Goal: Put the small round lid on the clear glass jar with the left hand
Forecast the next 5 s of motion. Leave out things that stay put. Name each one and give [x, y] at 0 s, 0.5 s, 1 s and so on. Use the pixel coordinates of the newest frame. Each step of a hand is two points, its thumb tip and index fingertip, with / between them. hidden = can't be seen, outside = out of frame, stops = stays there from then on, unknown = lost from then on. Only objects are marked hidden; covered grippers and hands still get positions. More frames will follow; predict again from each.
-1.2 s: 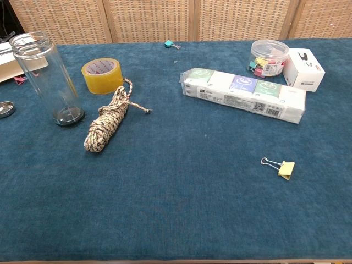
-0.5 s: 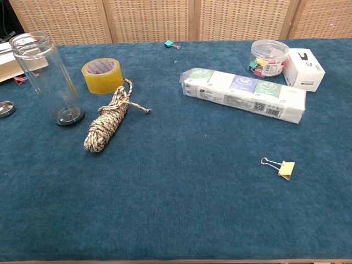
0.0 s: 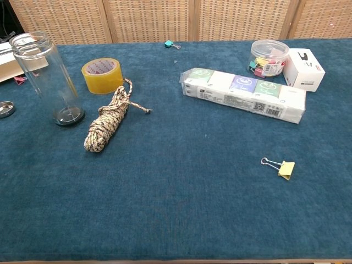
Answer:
small round metal lid: [4, 109] [4, 109] [4, 109] [4, 109] [4, 109] hidden hidden [5, 11] [17, 27] [23, 33] [27, 40]
left black robot hand: outside outside [0, 101]/[4, 97] [0, 103]/[3, 101] [0, 102]/[1, 101] outside outside outside [7, 15]/[14, 16] [14, 21]/[21, 23] [19, 24]/[28, 21]

